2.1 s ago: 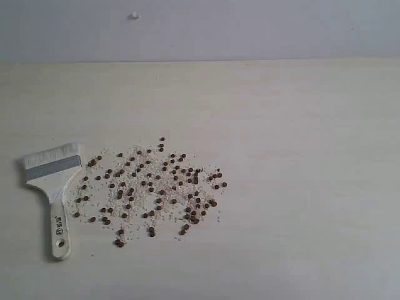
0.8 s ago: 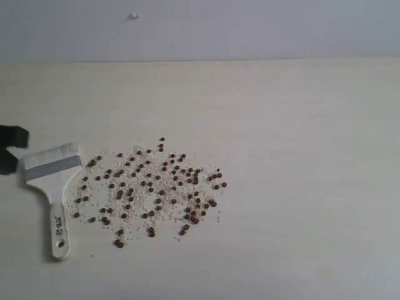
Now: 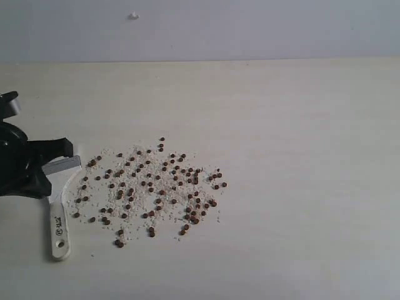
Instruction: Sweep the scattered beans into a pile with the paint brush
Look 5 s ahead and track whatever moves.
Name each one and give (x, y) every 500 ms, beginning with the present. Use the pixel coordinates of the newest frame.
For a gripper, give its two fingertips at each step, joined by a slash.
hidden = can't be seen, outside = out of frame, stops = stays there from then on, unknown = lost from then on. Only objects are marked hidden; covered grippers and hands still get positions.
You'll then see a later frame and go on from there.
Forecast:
white paint brush: (54, 189) (54, 189) (54, 189) (50, 191) (46, 193) (42, 193) (46, 192) (46, 192) (56, 182) (66, 166) (72, 157)
left gripper: (49, 196)/(5, 196) (70, 198)/(29, 215) (70, 206)/(29, 223) (60, 211)/(20, 225) (51, 213)/(13, 222) (46, 212)/(11, 215) (65, 214)/(30, 218) (57, 219)/(29, 222) (59, 209)/(38, 209) (63, 187)/(46, 187) (65, 174)/(49, 173)

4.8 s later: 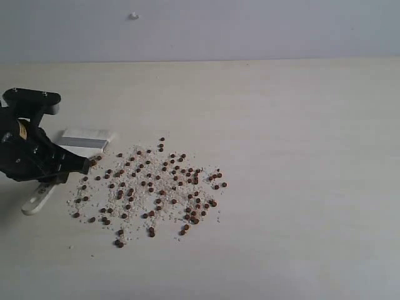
white paint brush: (70, 163) (74, 148) (76, 135) (77, 128) (77, 122) (78, 117) (81, 114) (85, 113) (95, 114) (98, 114) (106, 116)
left gripper: (64, 182)/(47, 182) (66, 161)/(52, 160) (70, 140)/(58, 139) (72, 131)/(60, 129) (74, 125)/(62, 122) (75, 119)/(64, 116) (79, 115)/(67, 112) (83, 115)/(72, 112) (93, 115)/(82, 112) (96, 116)/(85, 112) (99, 106)/(70, 103)
right gripper: outside outside outside outside outside (96, 132)/(106, 100) (92, 126)/(103, 96) (89, 127)/(100, 96) (81, 129)/(94, 99) (81, 124)/(89, 108) (83, 119)/(89, 109)

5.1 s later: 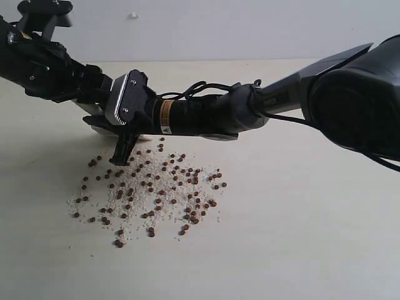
white paint brush: (107, 117) (108, 102) (126, 92) (164, 80) (162, 81) (167, 79) (155, 85) (132, 97) (134, 95) (131, 95) (126, 94)
left gripper: (100, 103)/(66, 101) (49, 31)/(34, 30) (49, 57)/(51, 33) (26, 48)/(44, 9) (44, 50)/(63, 13) (122, 24)/(118, 9) (117, 25)/(111, 13) (117, 5)/(106, 0) (114, 2)/(106, 0) (114, 2)/(106, 0) (114, 8)/(107, 1)
right gripper: (83, 119)/(89, 109) (86, 97)/(93, 90) (100, 78)/(108, 70) (136, 61)/(141, 51) (135, 61)/(141, 52) (139, 59)/(144, 50) (126, 67)/(131, 57) (100, 81)/(107, 69) (102, 80)/(108, 67) (99, 81)/(109, 65) (89, 67)/(100, 52)

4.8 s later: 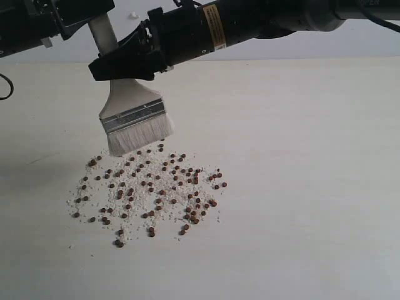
white paint brush: (126, 94) (125, 94) (125, 97) (140, 91) (154, 85) (163, 82) (160, 89) (150, 86) (169, 60) (225, 33) (300, 11)
left gripper: (114, 7)/(107, 0) (114, 9)/(107, 1) (116, 11)/(111, 1) (96, 7)/(89, 1) (75, 4)/(66, 0) (62, 1)/(53, 0) outside outside outside outside outside
right gripper: (91, 73)/(102, 58) (85, 58)/(96, 44) (89, 54)/(96, 44) (108, 54)/(110, 43) (127, 54)/(124, 42) (139, 52)/(135, 40) (133, 50)/(135, 40) (119, 41)/(124, 32) (143, 26)/(143, 15) (202, 9)/(204, 4) outside

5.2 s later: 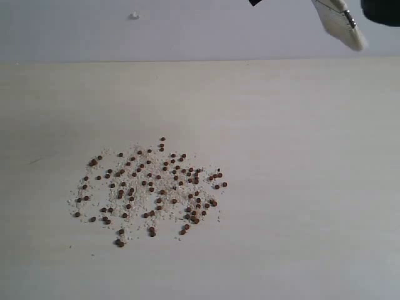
white paint brush: (328, 3) (300, 21) (272, 40) (271, 50) (287, 55) (303, 60) (285, 77) (270, 111) (245, 139) (203, 148) (189, 130)
right gripper: outside outside (230, 25)/(236, 17) (242, 26)/(249, 19) (263, 28)/(270, 21) (284, 30)/(291, 24) (278, 41)/(288, 38) (261, 76)/(272, 73) (234, 107)/(245, 104) (192, 112)/(203, 109) (172, 96)/(183, 92)

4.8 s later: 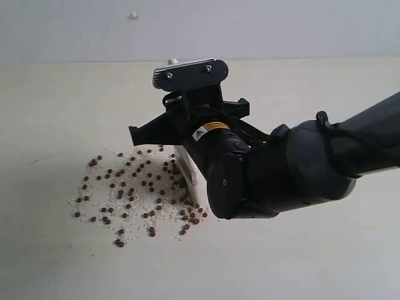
white paint brush: (185, 149) (195, 103) (147, 103) (147, 133) (149, 153) (162, 128) (178, 113) (182, 120) (172, 100) (161, 80) (106, 91)
right gripper: (174, 110)/(185, 107) (170, 75)/(180, 69) (120, 85)/(127, 76) (110, 126)/(117, 113) (105, 154)/(112, 139) (120, 119)/(126, 106) (137, 96)/(145, 85) (142, 99)/(151, 89) (130, 77)/(140, 66) (118, 55)/(128, 44) (59, 73)/(72, 56)

